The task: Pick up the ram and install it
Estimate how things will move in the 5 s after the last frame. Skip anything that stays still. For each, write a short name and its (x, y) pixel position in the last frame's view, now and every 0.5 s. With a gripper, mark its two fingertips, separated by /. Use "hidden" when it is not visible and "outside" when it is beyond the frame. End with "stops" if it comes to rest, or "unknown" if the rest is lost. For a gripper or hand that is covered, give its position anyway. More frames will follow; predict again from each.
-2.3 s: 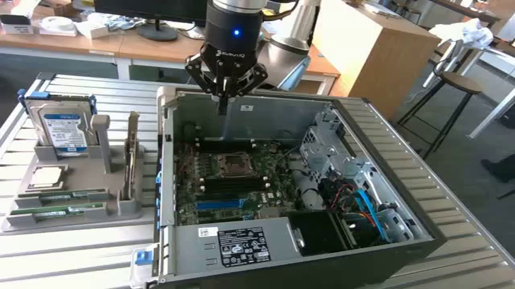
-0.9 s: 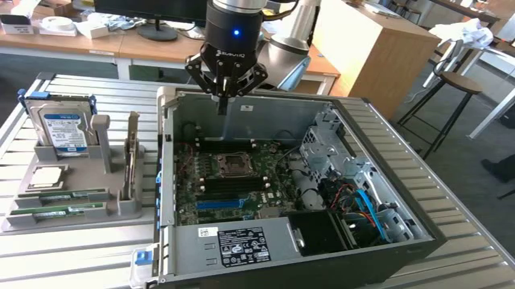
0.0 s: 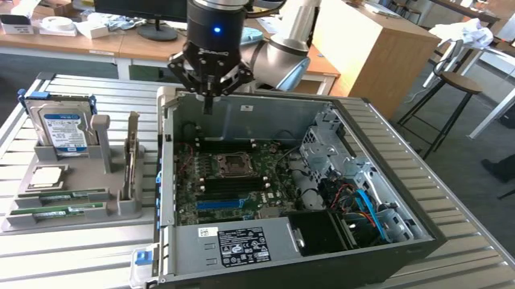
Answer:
gripper: (207, 111)/(207, 111) (196, 111)/(196, 111) (184, 110)/(184, 110) (171, 110)/(171, 110) (157, 109)/(157, 109) (142, 109)/(142, 109) (127, 109)/(127, 109) (111, 109)/(111, 109) (95, 108)/(95, 108) (81, 109)/(81, 109) (70, 109)/(70, 109)

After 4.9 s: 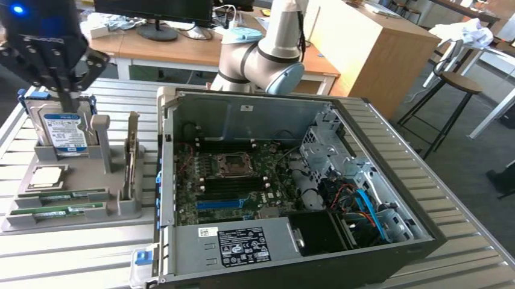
gripper: (72, 109)/(72, 109) (61, 109)/(60, 109) (49, 110)/(49, 110) (48, 110)/(48, 110) (47, 110)/(47, 110) (46, 113)/(46, 113) (44, 116)/(44, 116) (42, 119)/(42, 119) stops

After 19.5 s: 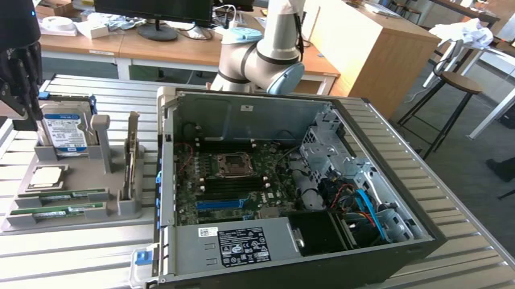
gripper: (33, 120)/(28, 129) (33, 120)/(28, 129) (34, 123)/(29, 132) (36, 127)/(31, 136) (38, 131)/(33, 141) (39, 136)/(35, 145) (41, 139)/(36, 149) (42, 142)/(38, 152) (43, 145)/(39, 154) (44, 147)/(40, 157) (45, 149)/(41, 159)

